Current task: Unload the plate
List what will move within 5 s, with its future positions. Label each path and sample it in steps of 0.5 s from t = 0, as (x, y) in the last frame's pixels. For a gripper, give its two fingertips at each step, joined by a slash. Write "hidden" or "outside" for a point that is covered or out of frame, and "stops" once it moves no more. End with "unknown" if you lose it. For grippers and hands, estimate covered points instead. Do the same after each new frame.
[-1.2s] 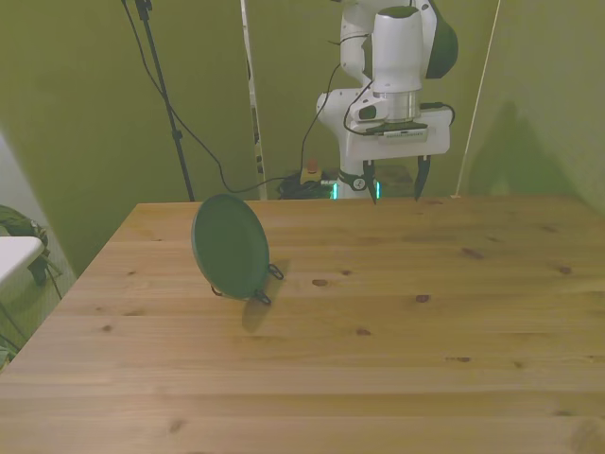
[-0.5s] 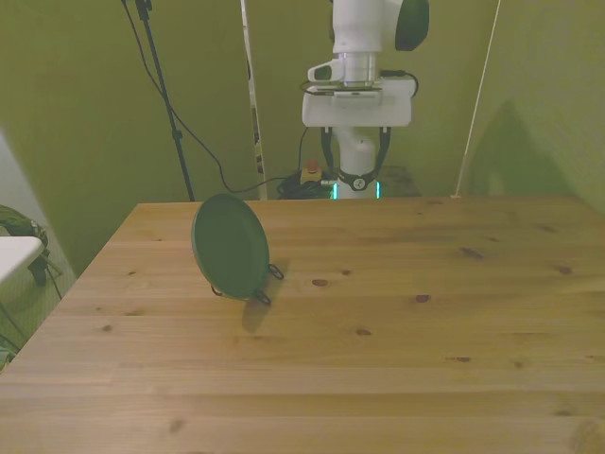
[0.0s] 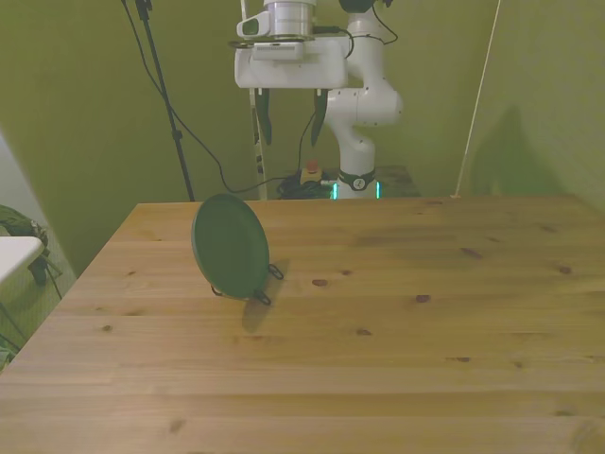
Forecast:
green plate: (231, 247) (231, 247) (231, 247) (231, 247) (231, 247) (231, 247) (231, 247) (235, 244) (252, 230) (281, 229) (383, 302)
black wire plate stand: (242, 267) (242, 267) (242, 267) (242, 267) (242, 267) (242, 267) (242, 267) (247, 266) (266, 265) stops
gripper: (268, 141)/(309, 143) (257, 146)/(298, 151) (202, 153)/(241, 164) (199, 180)/(240, 194) (195, 194)/(236, 209) (196, 195)/(237, 210) (203, 199)/(226, 207) (211, 200)/(217, 202) (212, 193)/(212, 194) (226, 176)/(226, 176) (324, 267)/(324, 267)

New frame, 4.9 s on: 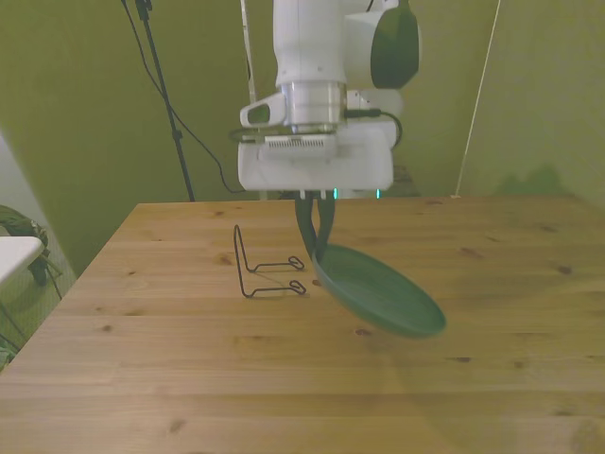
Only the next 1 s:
green plate: (379, 290) (398, 349) (393, 350)
gripper: (307, 243)/(308, 243) (340, 317)/(340, 317) (333, 327)/(333, 327)

